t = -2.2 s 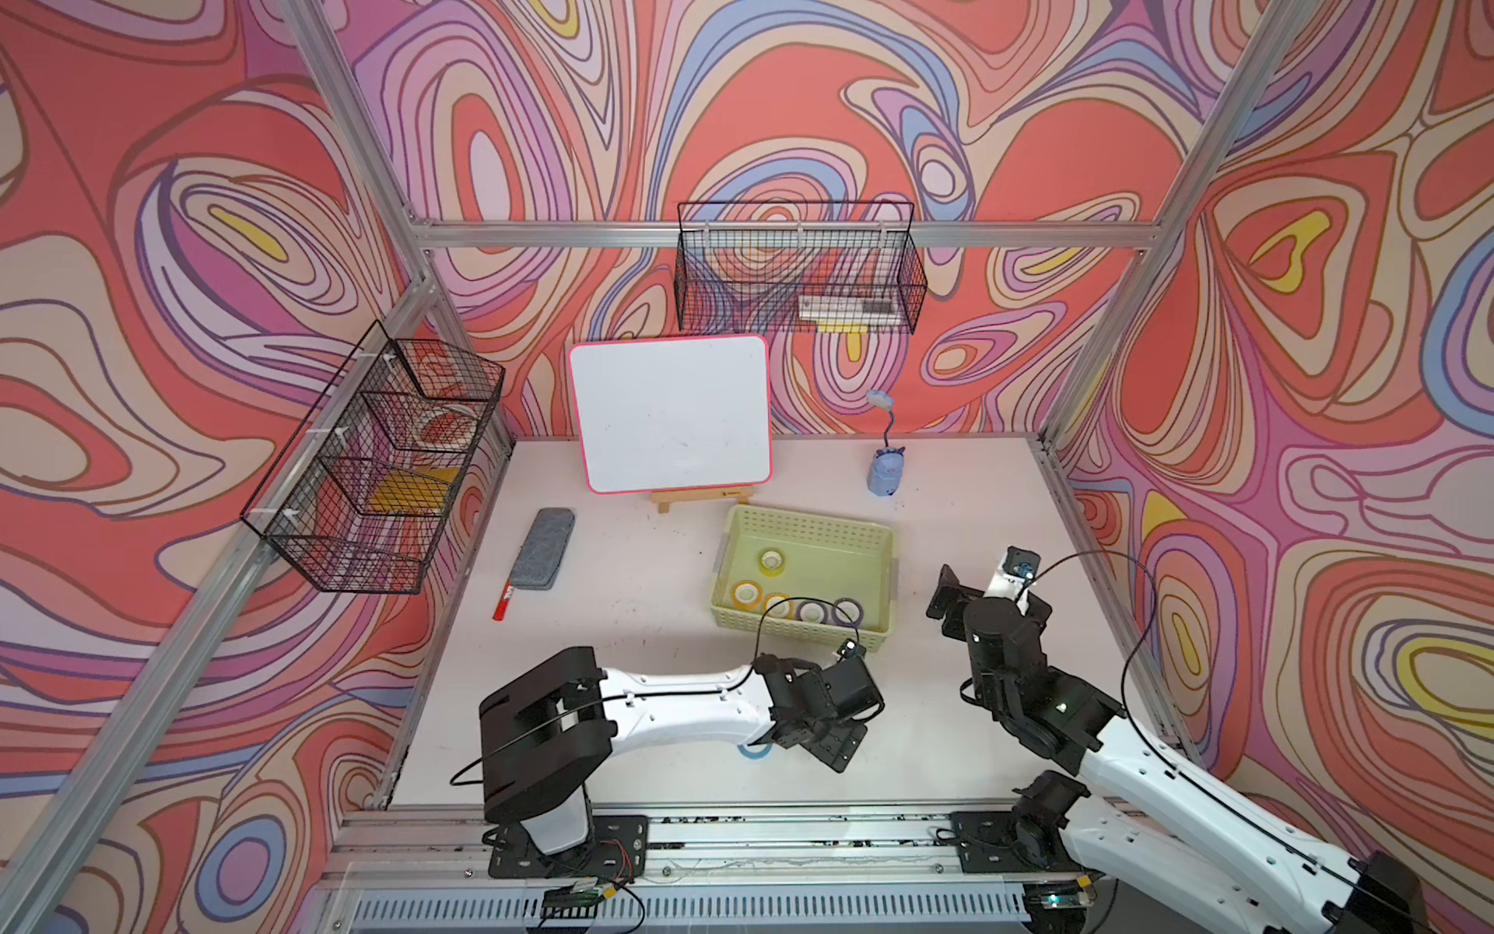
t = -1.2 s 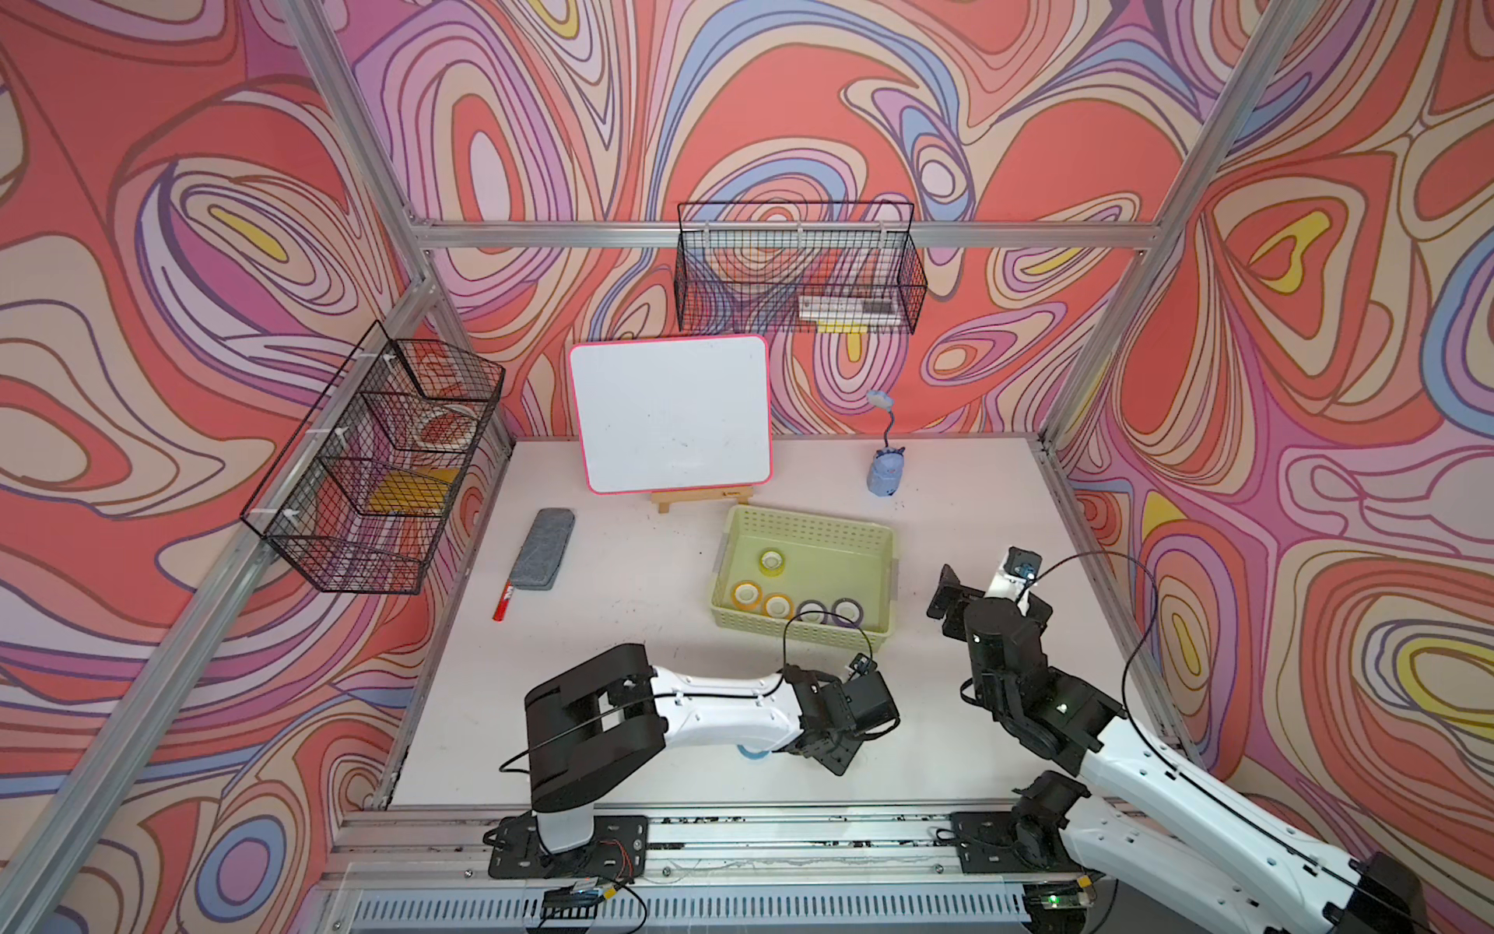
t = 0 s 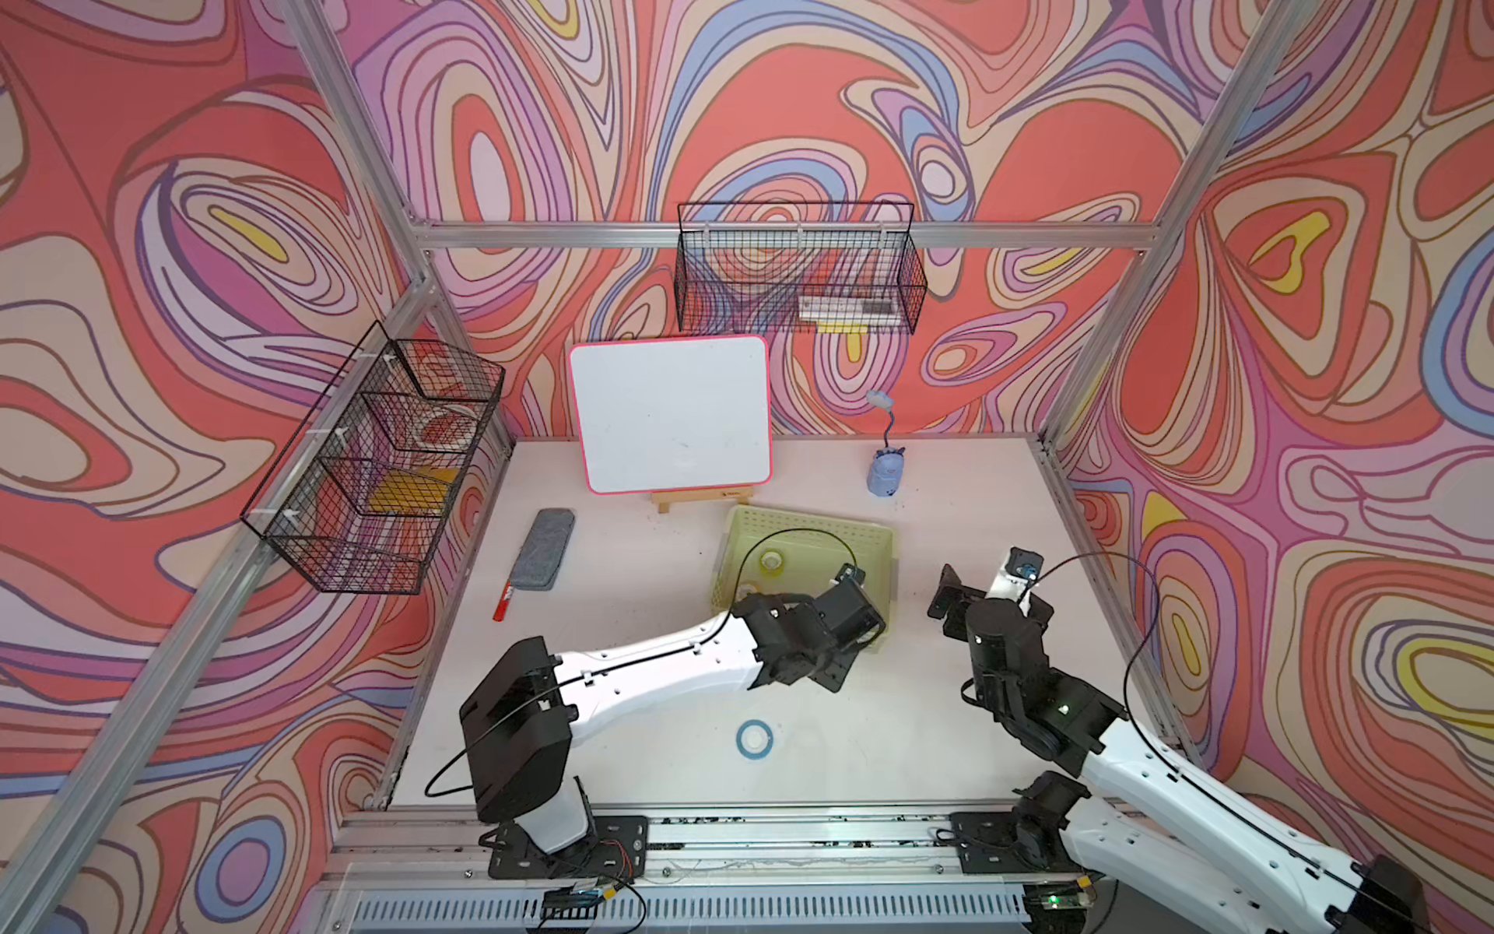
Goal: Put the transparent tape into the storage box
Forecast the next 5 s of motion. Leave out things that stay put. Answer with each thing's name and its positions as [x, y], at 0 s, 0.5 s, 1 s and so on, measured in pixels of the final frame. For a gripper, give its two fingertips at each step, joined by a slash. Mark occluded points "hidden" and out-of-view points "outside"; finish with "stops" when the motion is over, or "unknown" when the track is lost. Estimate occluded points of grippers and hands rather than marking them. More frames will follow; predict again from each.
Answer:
robot's left gripper: [814, 640]/[842, 656] [805, 569]/[831, 580] [808, 560]/[832, 569] [802, 569]/[826, 578] [793, 557]/[837, 573] [747, 584]/[805, 603] [701, 676]/[759, 700] [716, 717]/[770, 746] [731, 725]/[777, 754] [737, 732]/[778, 758] [745, 733]/[776, 753]

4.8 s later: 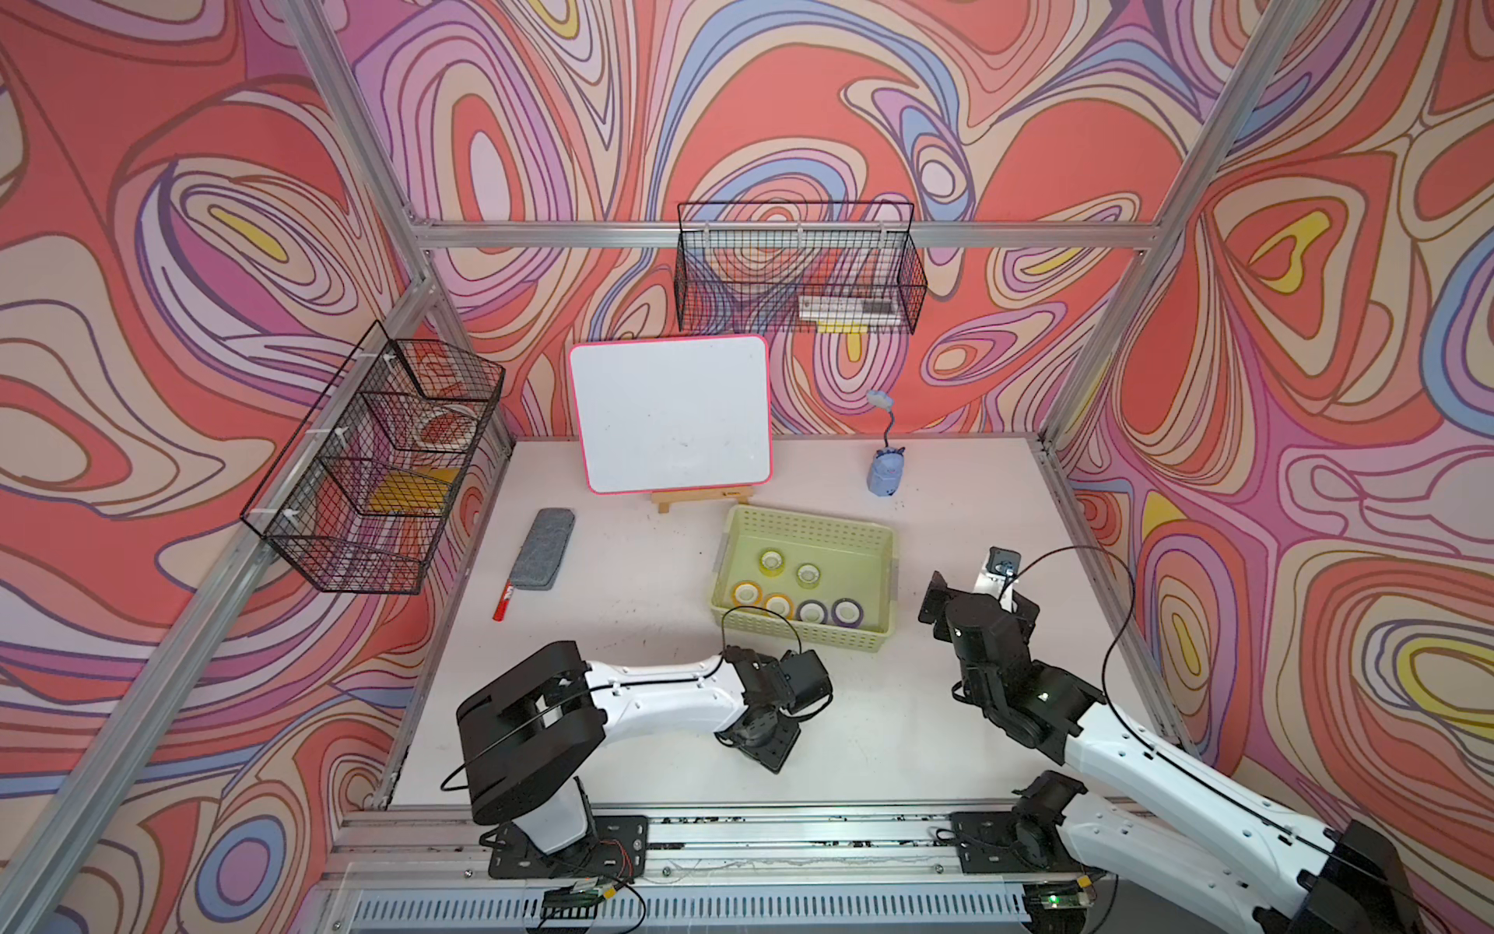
robot's left gripper: [743, 732]/[777, 755] [745, 732]/[775, 752] [764, 694]/[796, 715] [792, 607]/[825, 622] [827, 573]/[858, 586] [837, 563]/[866, 572] [841, 559]/[874, 568] [818, 534]/[873, 549] [706, 565]/[767, 586] [601, 578]/[666, 579] [563, 582]/[625, 580]
robot's right gripper: [938, 576]/[1004, 591] [938, 576]/[1004, 590] [939, 575]/[1004, 590] [940, 575]/[1006, 590] [943, 574]/[1009, 590] [943, 574]/[1010, 590] [944, 574]/[1010, 590] [945, 572]/[1011, 588] [935, 578]/[1002, 588] [930, 572]/[997, 576] [976, 549]/[1038, 565]

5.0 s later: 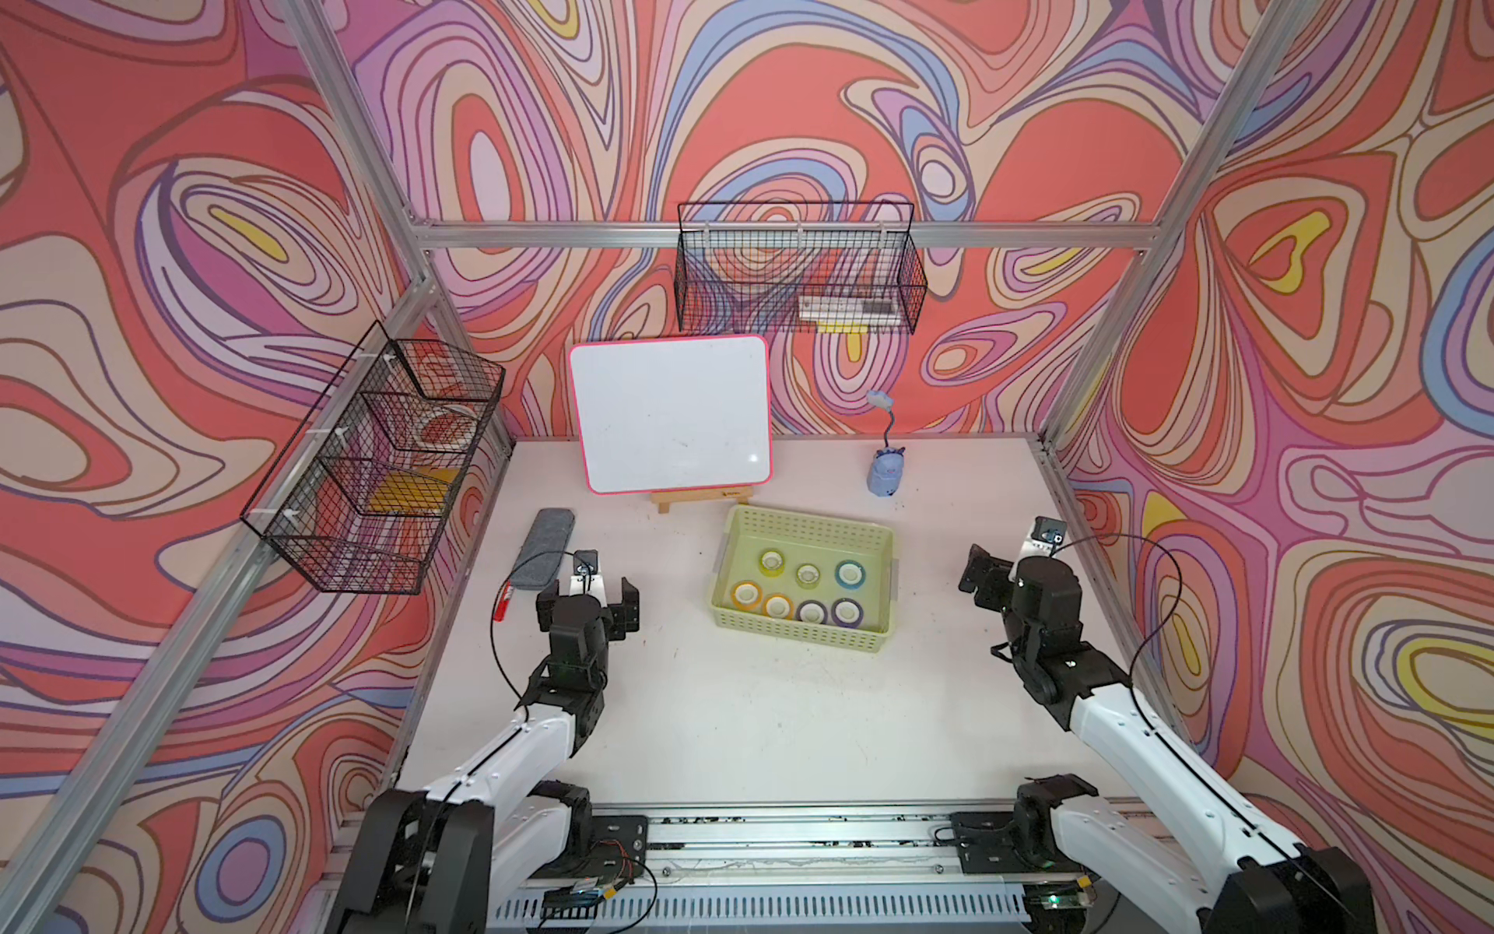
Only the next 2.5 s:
robot's right gripper: [976, 549]/[1038, 565] [978, 548]/[1040, 564] [974, 543]/[1031, 559] [961, 541]/[1015, 552] stops

